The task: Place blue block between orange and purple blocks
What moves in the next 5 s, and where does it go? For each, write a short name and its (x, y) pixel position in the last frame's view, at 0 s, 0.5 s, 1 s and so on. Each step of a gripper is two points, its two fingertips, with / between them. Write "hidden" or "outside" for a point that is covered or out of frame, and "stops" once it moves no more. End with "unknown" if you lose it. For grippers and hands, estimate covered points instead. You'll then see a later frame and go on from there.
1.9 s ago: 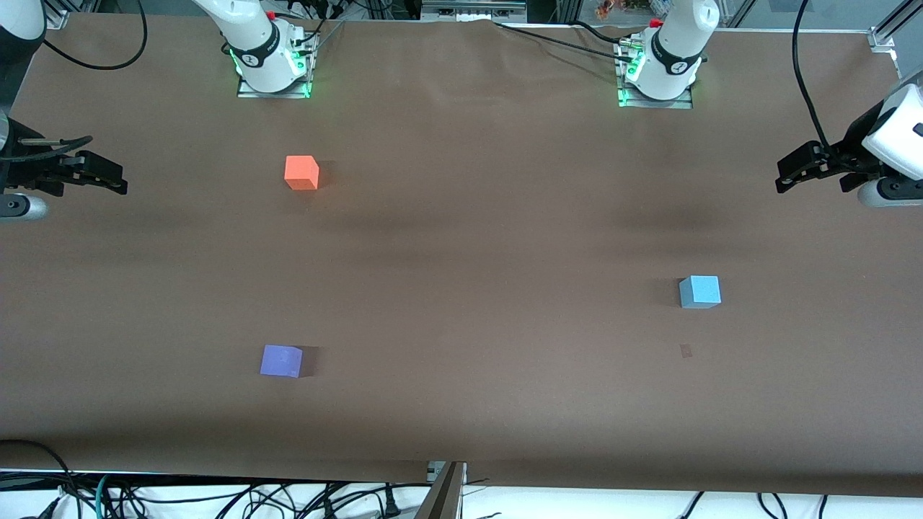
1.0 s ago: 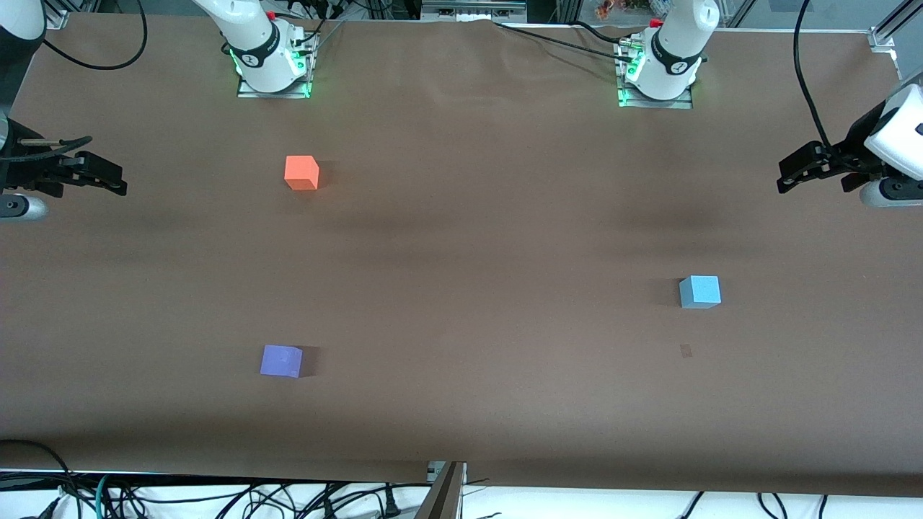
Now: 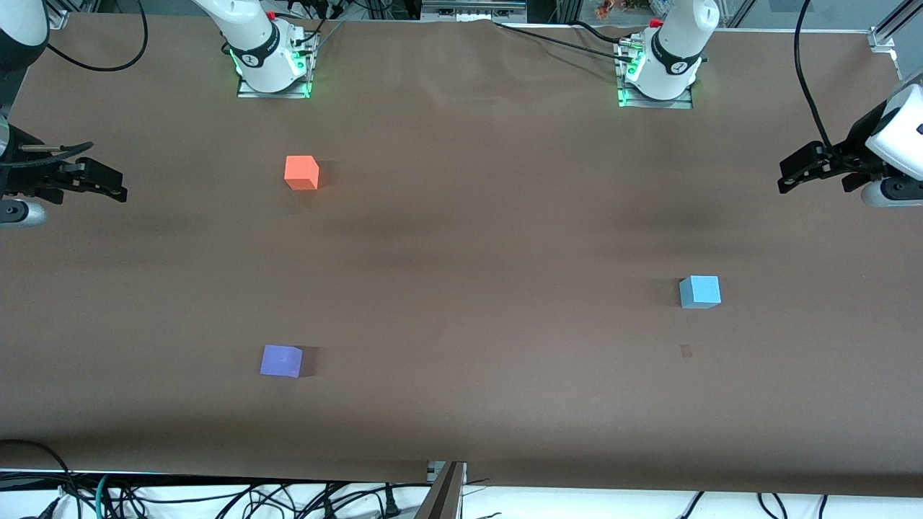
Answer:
light blue block: (699, 291) (699, 291) (699, 291) (699, 291) (699, 291) (699, 292) (694, 294) (637, 287) (505, 274) (464, 276) (459, 280)
robot's left gripper: (783, 187)/(842, 185) (783, 187)/(842, 185) (768, 192)/(826, 192) (732, 229)/(782, 227) (705, 268)/(745, 267) (682, 292)/(719, 291) (687, 294)/(710, 293) (638, 289)/(662, 290) (487, 265)/(510, 266) (450, 274)/(471, 275) (473, 296)/(514, 294)
robot's right gripper: (65, 198)/(123, 197) (67, 203)/(125, 201) (68, 204)/(125, 202) (68, 204)/(125, 203) (70, 209)/(127, 207) (75, 215)/(131, 213) (84, 221)/(139, 219) (89, 222)/(144, 219) (91, 223)/(145, 220) (87, 223)/(142, 221) (101, 228)/(154, 225)

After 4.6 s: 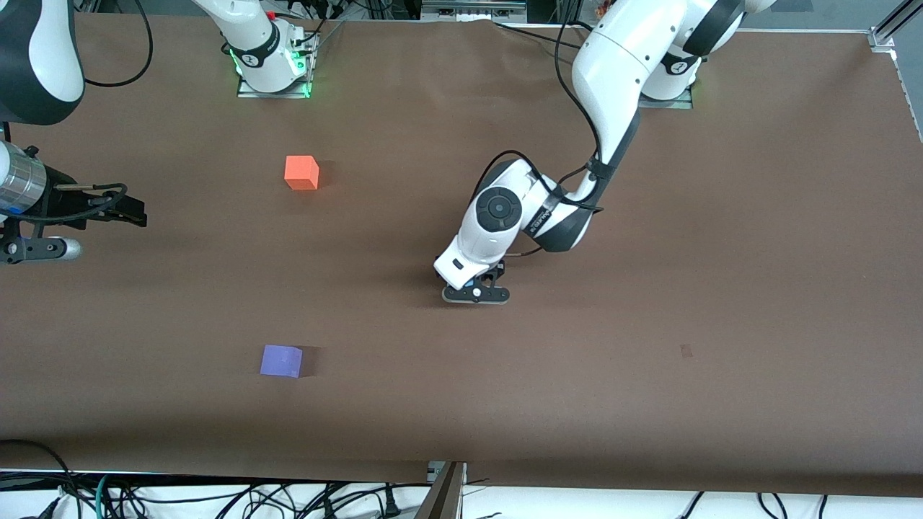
light blue block: (460, 277) (459, 280) (458, 284) (457, 285) (457, 285) (457, 285) (456, 287) (455, 288) (452, 291) (430, 296) (344, 294)
robot's left gripper: (449, 277)/(475, 279) (485, 301)/(527, 298) (606, 312)/(651, 309) (720, 273)/(767, 272) (784, 219)/(831, 217) (805, 168)/(860, 161) (800, 183)/(854, 176) (821, 192)/(877, 184) (820, 194)/(877, 186) (818, 193)/(876, 186) (813, 193)/(871, 187)
robot's right gripper: (88, 224)/(143, 221) (117, 235)/(168, 231) (228, 263)/(274, 269) (361, 282)/(399, 297) (406, 289)/(444, 302) (429, 290)/(465, 301) (436, 285)/(472, 294) (437, 283)/(472, 292) (443, 289)/(465, 294) (424, 296)/(447, 302) (325, 298)/(351, 300)

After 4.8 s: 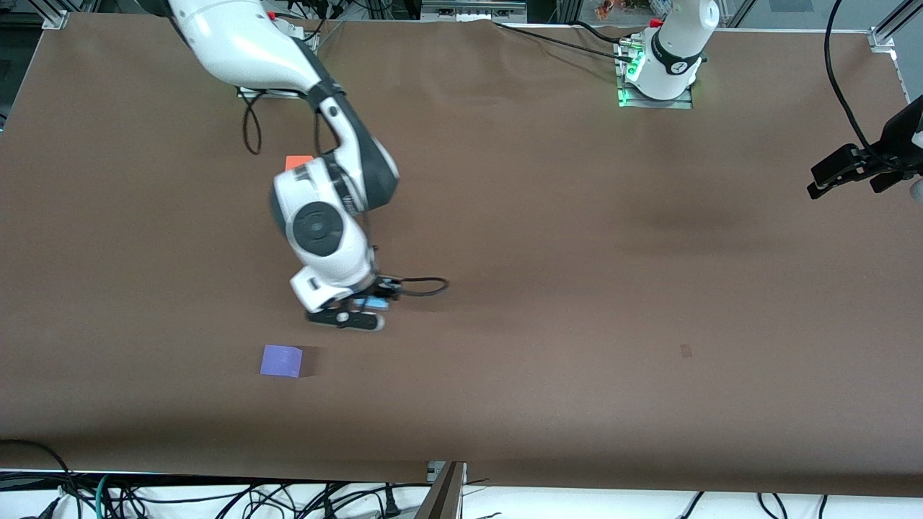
light blue block: (372, 297) (286, 287) (283, 275) (284, 264) (289, 265) stops
robot's right gripper: (361, 295)/(386, 298) (269, 293)/(295, 292) (266, 273)/(289, 273) (272, 266)/(294, 267) (279, 267)/(300, 268) (274, 268)/(307, 268) (235, 266)/(276, 264) (167, 243)/(216, 242) (108, 212)/(168, 209) (63, 173)/(126, 173) (78, 174)/(140, 174)

